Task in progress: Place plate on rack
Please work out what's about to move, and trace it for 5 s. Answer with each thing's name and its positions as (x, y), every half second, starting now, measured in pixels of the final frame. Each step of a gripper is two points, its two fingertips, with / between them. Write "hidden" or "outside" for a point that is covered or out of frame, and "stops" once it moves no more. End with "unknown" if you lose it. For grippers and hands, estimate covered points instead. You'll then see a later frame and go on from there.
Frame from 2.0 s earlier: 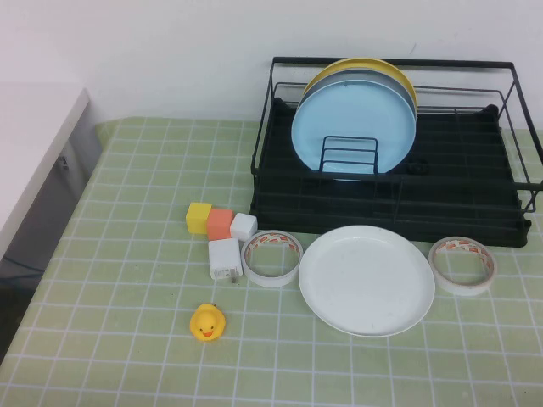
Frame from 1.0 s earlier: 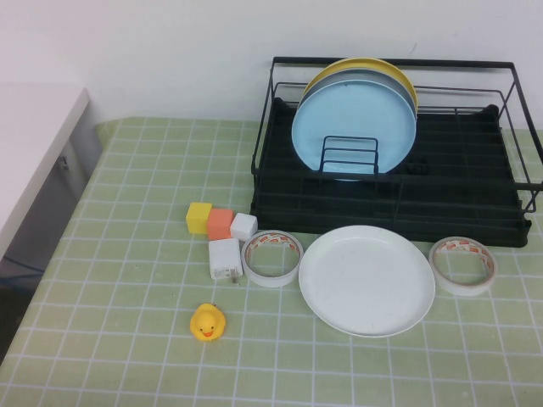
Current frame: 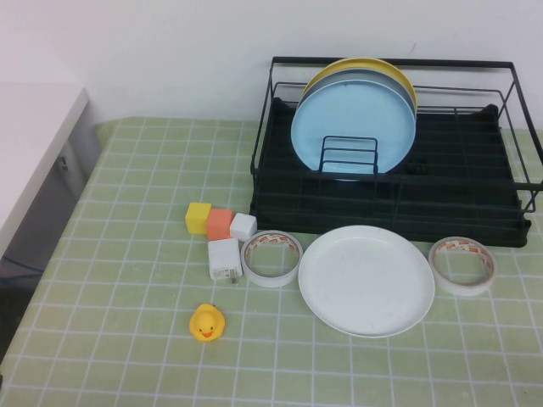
white plate: (367, 281) (367, 281) (367, 281) (367, 281) (367, 281) (367, 281) (379, 293) (381, 281) (400, 253) (403, 237) (405, 221)
robot's left gripper: outside (22, 331)/(23, 331) (130, 238)/(130, 238) (242, 260)/(247, 262) (290, 279)/(321, 284) (303, 299)/(326, 299) (319, 297)/(320, 297) (318, 287)/(318, 287) (329, 238)/(330, 238) (317, 207)/(317, 207) (304, 219)/(304, 219)
robot's right gripper: outside outside outside outside outside outside outside outside outside outside (475, 188)/(493, 190)

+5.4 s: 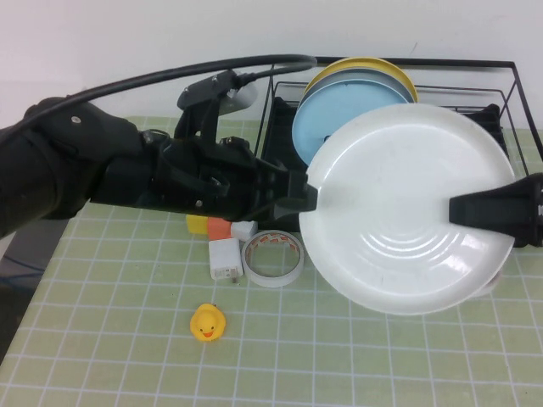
white plate: (407, 209) (417, 178) (422, 140) (405, 71) (388, 42) (373, 72) (357, 102) (349, 129) (350, 142) stops
robot's left gripper: (317, 202)/(317, 202) (315, 197)/(319, 197) (268, 184)/(290, 190) (151, 226)/(152, 226) (113, 300)/(113, 300) (115, 312)/(115, 312) (116, 317)/(116, 317) (115, 320)/(115, 320) (120, 339)/(120, 339) (86, 378)/(86, 378) (44, 373)/(44, 373)
robot's right gripper: (449, 210)/(463, 211) (452, 207)/(456, 206) (476, 143)/(483, 138) (453, 41)/(458, 35) (426, 31)/(429, 25) (394, 93)/(397, 86) (371, 103)/(374, 97) (377, 111)/(380, 105) (377, 108)/(386, 96) (426, 65)/(430, 61) outside

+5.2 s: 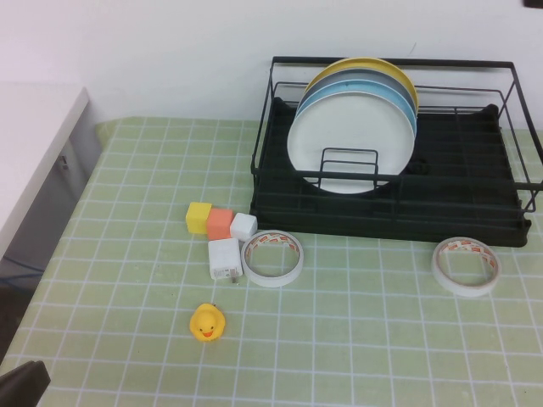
robot's left gripper: (40, 371)/(40, 371) (39, 370)/(39, 370) (39, 370)/(39, 370) (39, 371)/(39, 371) (41, 375)/(41, 375) (41, 375)/(41, 375) (41, 375)/(41, 375) (41, 375)/(41, 375) (41, 375)/(41, 375) (41, 375)/(41, 375) outside

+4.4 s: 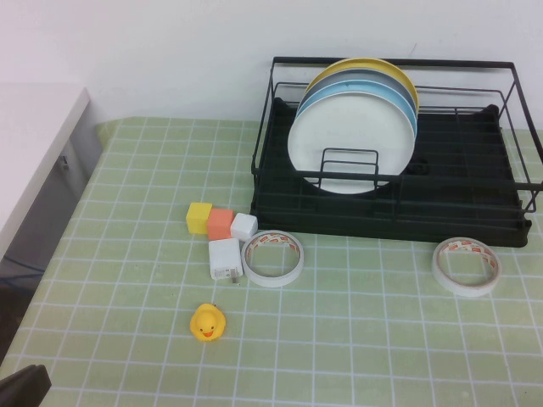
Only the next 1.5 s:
robot's left gripper: (41, 375)/(41, 375) outside outside outside

